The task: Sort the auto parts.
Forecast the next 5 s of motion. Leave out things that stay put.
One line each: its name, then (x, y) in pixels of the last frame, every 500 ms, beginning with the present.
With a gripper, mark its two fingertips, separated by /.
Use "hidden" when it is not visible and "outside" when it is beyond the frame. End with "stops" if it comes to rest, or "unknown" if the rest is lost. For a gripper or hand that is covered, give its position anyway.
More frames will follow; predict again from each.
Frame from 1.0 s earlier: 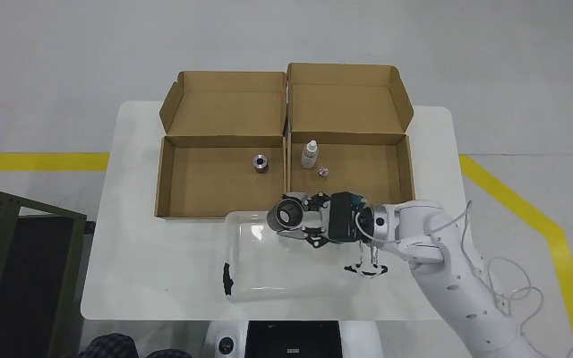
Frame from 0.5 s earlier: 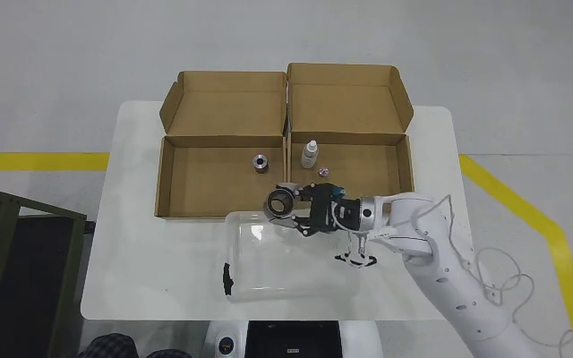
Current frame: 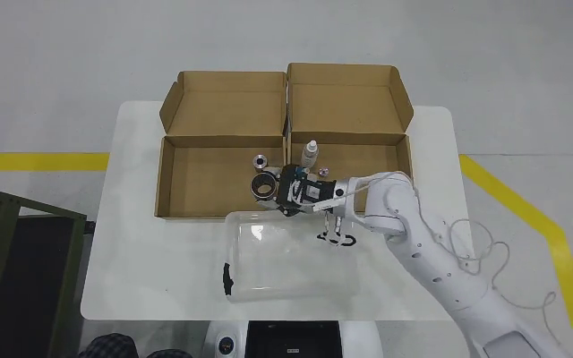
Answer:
robot's right gripper: (257, 202)/(263, 174) (249, 195)/(255, 170) (248, 194)/(253, 171) (248, 197)/(252, 174) (249, 197)/(254, 175) (250, 198)/(255, 171) (241, 199)/(247, 166) (265, 198)/(278, 157) (315, 204)/(348, 146) (370, 205)/(417, 159) (394, 213)/(446, 174)

